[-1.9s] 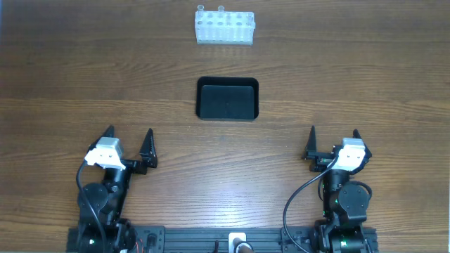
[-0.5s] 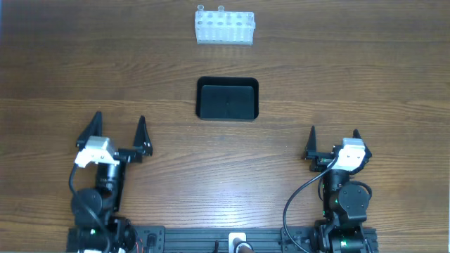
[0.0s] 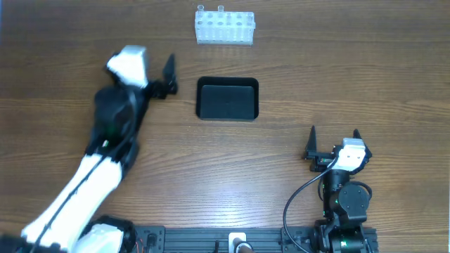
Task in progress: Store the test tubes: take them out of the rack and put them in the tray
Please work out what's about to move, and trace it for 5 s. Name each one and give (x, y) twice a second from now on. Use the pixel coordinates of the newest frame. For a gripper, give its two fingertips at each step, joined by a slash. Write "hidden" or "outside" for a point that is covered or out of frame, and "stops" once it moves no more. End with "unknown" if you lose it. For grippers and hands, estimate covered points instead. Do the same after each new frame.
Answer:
clear glass test tube: (201, 20) hidden hidden hidden hidden hidden hidden hidden hidden (202, 67) (205, 93)
robot's left gripper: (133, 50)/(171, 57) (171, 17)/(206, 22) (182, 5)/(214, 7) (183, 6)/(212, 8) (188, 8)/(211, 9) (194, 9)/(205, 10) (197, 9)/(202, 9) (198, 6)/(202, 7) outside (201, 58)/(205, 58) (204, 78)/(208, 77)

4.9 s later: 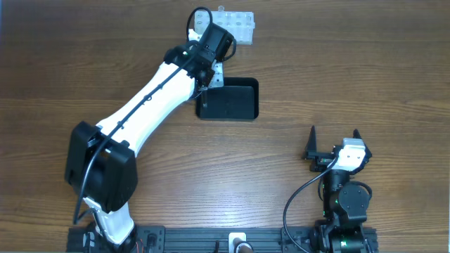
clear glass test tube: (205, 92) (206, 95) (208, 97) stops
robot's left gripper: (203, 76)/(207, 76) (208, 82)/(212, 82) (207, 81)/(211, 81) (206, 85)/(210, 85) (204, 85)/(212, 84) (196, 25)/(219, 24) (186, 1)/(212, 7) (199, 8)/(221, 17) (203, 4)/(225, 13) (205, 4)/(225, 13) (212, 3)/(227, 9)

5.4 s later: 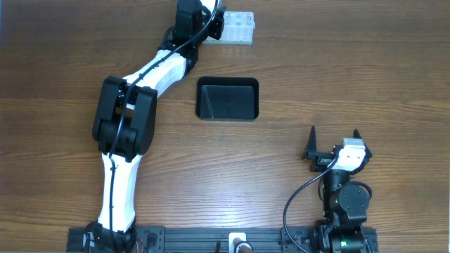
clear glass test tube: hidden hidden hidden hidden (209, 60) (220, 85) (216, 92) (214, 97) (219, 103) (224, 107) (228, 112)
robot's left gripper: (216, 4)/(225, 8) (220, 6)/(224, 8) (221, 6)/(224, 7) outside (208, 40)/(212, 41) (220, 65)/(224, 65) (217, 73)/(221, 73) (214, 77)/(218, 78) (206, 78)/(218, 79) (128, 6)/(170, 5) (85, 76)/(128, 75)

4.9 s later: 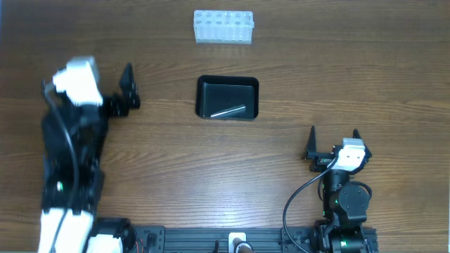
robot's left gripper: (85, 65)/(129, 64) (95, 103)/(136, 105) (103, 117)/(143, 121) (113, 127)/(150, 131) stops
robot's right gripper: (315, 127)/(354, 130) (315, 127)/(354, 130) (315, 127)/(354, 130) (315, 127)/(354, 130) (315, 127)/(354, 130) (315, 127)/(354, 130) (321, 123)/(361, 128) (315, 87)/(356, 87) (245, 55)/(274, 47) (209, 33)/(237, 27) (208, 20)/(234, 17)

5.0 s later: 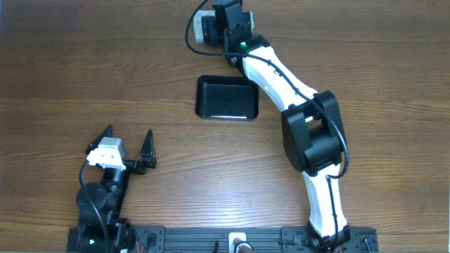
clear glass test tube: hidden hidden hidden hidden hidden hidden hidden hidden (225, 71) (218, 91) (216, 96)
robot's right gripper: (208, 20)/(234, 17) (210, 14)/(236, 12) (215, 15)/(234, 14) (221, 15)/(232, 14) (224, 14)/(230, 14) (226, 14)/(228, 14) (226, 10)/(228, 9) outside (221, 62)/(223, 62) (216, 78)/(218, 78) (214, 82)/(221, 82)

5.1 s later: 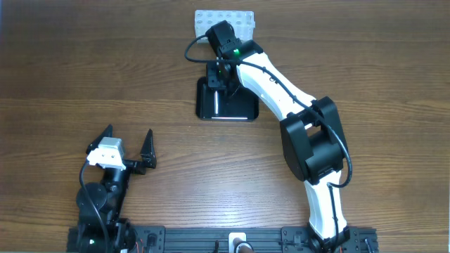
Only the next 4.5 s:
clear glass test tube: (251, 32) (251, 32) (251, 32) hidden hidden hidden hidden hidden hidden (231, 83)
robot's right gripper: (214, 83)/(221, 83) (213, 83)/(222, 83) (201, 55)/(232, 49) (223, 8)/(258, 3) (234, 14)/(265, 12) (243, 14)/(255, 14) (247, 14)/(252, 14) (248, 14)/(250, 14) outside (239, 53)/(241, 52)

